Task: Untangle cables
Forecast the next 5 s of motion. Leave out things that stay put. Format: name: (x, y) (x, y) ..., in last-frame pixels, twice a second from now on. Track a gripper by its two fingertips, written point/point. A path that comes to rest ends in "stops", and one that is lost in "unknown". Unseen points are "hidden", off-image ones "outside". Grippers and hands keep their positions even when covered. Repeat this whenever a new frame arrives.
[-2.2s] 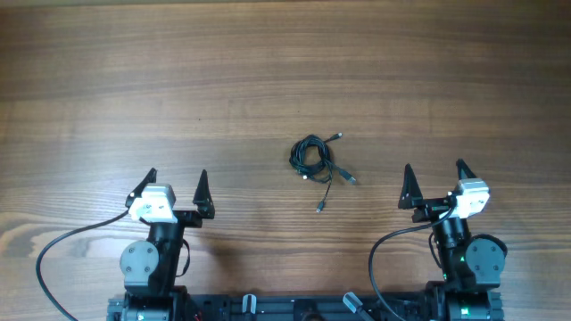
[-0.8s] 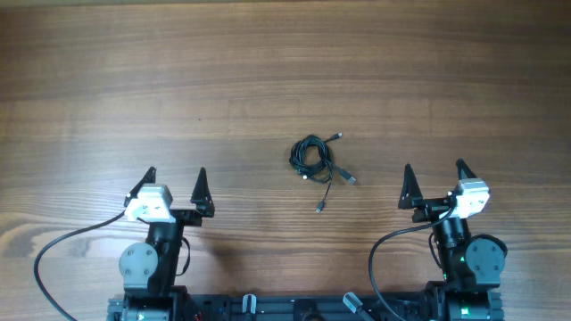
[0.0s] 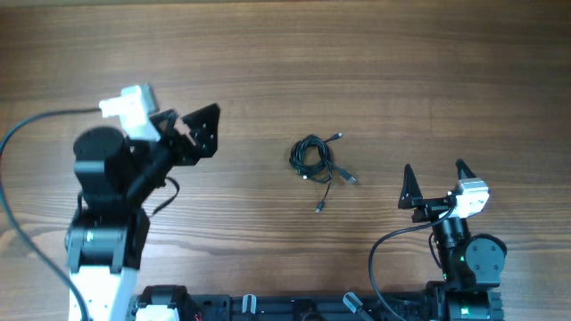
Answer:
black USB cable bundle: (316, 160) (316, 160) (316, 160) (315, 161) (305, 159) (286, 161) (281, 169) (280, 169) (280, 169) (278, 161) (275, 152)
robot's left gripper: (177, 113)/(217, 108) (244, 145)/(272, 134) (263, 166)/(298, 154) (279, 164)/(298, 156) (296, 161)/(297, 161) (263, 166)/(263, 166) (241, 156)/(268, 143) (248, 149)/(267, 148) (254, 145)/(268, 147) (265, 147)/(265, 147) (250, 137)/(250, 137)

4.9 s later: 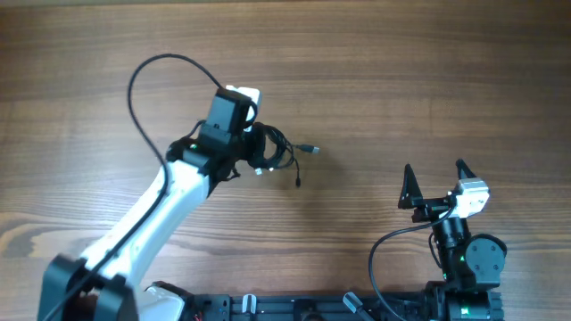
black USB cable bundle: (275, 151) (275, 159) (280, 164) (287, 170) (292, 166) (296, 161) (300, 154) (303, 139) (304, 140) (271, 138) (262, 133)
robot's left gripper: (253, 133)/(253, 133) (254, 142)/(254, 142) (261, 147)/(261, 147) (269, 153)/(269, 153) (277, 153)/(277, 153) (287, 147)/(287, 147) (273, 104)/(274, 102) (255, 163)/(274, 143) (278, 157)/(296, 141) (255, 141)/(256, 140) (257, 130)/(258, 129)
robot's right gripper: (408, 165)/(456, 161) (414, 159)/(420, 171) (387, 165)/(419, 173) (355, 157)/(374, 147) (311, 157)/(323, 147) (300, 156)/(301, 155) (309, 150)/(310, 150) (314, 129)/(315, 129) (310, 133)/(311, 134) (302, 133)/(320, 136) (270, 160)/(296, 143)

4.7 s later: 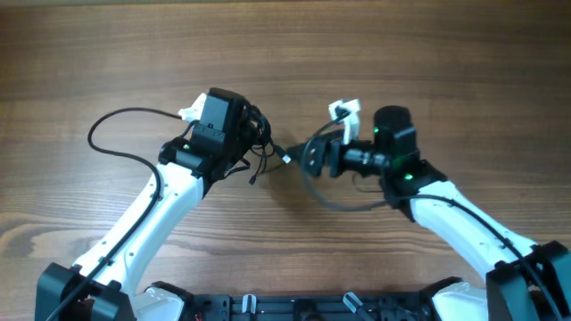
black USB cable bundle: (255, 136) (268, 130) (272, 127) (271, 129) (276, 135) (289, 133) (285, 132) (263, 136) (250, 140) (262, 147) (262, 149)
robot's left gripper: (245, 134)/(246, 133) (262, 127)/(263, 126) (262, 125)/(263, 124) (253, 125)/(254, 125) (265, 128)/(266, 128) (285, 129)/(286, 129) (299, 135)/(300, 135) (258, 122)/(259, 122) (237, 145)/(237, 144) (255, 152)/(255, 151) (261, 153)/(261, 152)
robot's right gripper: (287, 151)/(307, 142) (264, 160)/(289, 147) (275, 149)/(288, 146) (278, 158)/(279, 158) (287, 147)/(288, 147) (295, 138)/(295, 138) (297, 137)/(303, 137) (315, 123)/(341, 127) (287, 180)/(313, 172) (253, 176)/(280, 154) (271, 154)/(272, 153)

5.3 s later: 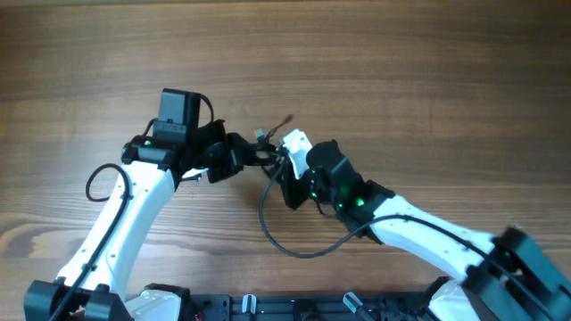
black USB cable bundle: (261, 150) (248, 160) (235, 170) (229, 176) (237, 164) (249, 152) (259, 149) (266, 160) (288, 172) (299, 164) (309, 158)
robot's left gripper: (252, 151)/(252, 150) (234, 169)/(234, 168) (209, 173)/(208, 173) (208, 172)/(208, 172) (223, 159)/(223, 159) (224, 145)/(224, 144) (245, 126)/(245, 126) (268, 148)/(268, 148) (292, 165)/(292, 166) (287, 166)/(302, 170) (285, 144)/(308, 139)
robot's right gripper: (272, 172)/(272, 172) (282, 176)/(282, 176) (299, 152)/(319, 150) (244, 210)/(265, 190) (255, 183)/(255, 183) (323, 160)/(333, 157) (314, 156)/(350, 165) (286, 163)/(319, 152) (282, 162)/(299, 151) (309, 150)/(311, 150) (315, 151)/(316, 152)

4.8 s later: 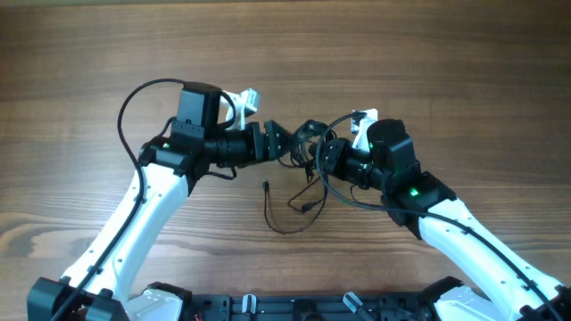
black USB cable bundle: (306, 159) (312, 158) (270, 142) (268, 160) (258, 167) stops
robot's left gripper: (274, 149)/(298, 142) (292, 147)/(312, 145) (257, 127)/(257, 127) (258, 139)/(259, 139) (249, 151)/(252, 152) (246, 131)/(264, 134) (252, 135)/(276, 117) (277, 145)/(294, 129) (299, 145)/(299, 145) (303, 124)/(303, 124) (297, 161)/(297, 161)
robot's right gripper: (311, 149)/(312, 150) (313, 152)/(314, 153) (297, 148)/(324, 161) (285, 168)/(317, 157) (313, 152)/(353, 146) (323, 167)/(364, 164) stops

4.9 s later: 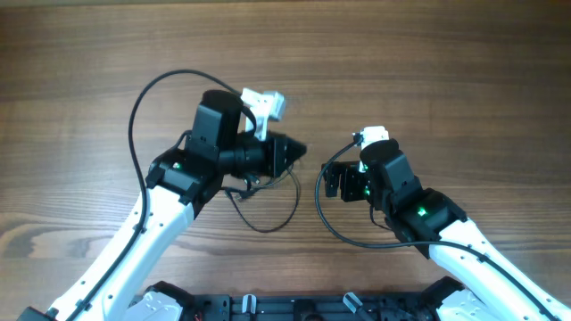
black USB cable bundle: (260, 169) (260, 169) (260, 169) (260, 169) (260, 169) (260, 169) (260, 169) (264, 164) (269, 138) (293, 139) (334, 136)
robot's left gripper: (304, 150)/(304, 150) (292, 131)/(292, 131) (286, 127)/(286, 127) (257, 126)/(257, 126) (264, 131)/(264, 131) (254, 143)/(273, 135) (270, 158)/(281, 153) (270, 149)/(270, 149) (271, 118)/(271, 118) (296, 134)/(296, 134) (270, 129)/(270, 129)
robot's right gripper: (323, 167)/(364, 163) (323, 167)/(364, 163) (323, 167)/(364, 163) (323, 167)/(364, 163) (315, 163)/(351, 174) (323, 155)/(358, 165) (322, 153)/(357, 162) (323, 157)/(358, 166) (313, 142)/(346, 152) (294, 123)/(326, 122) (371, 113)/(374, 115)

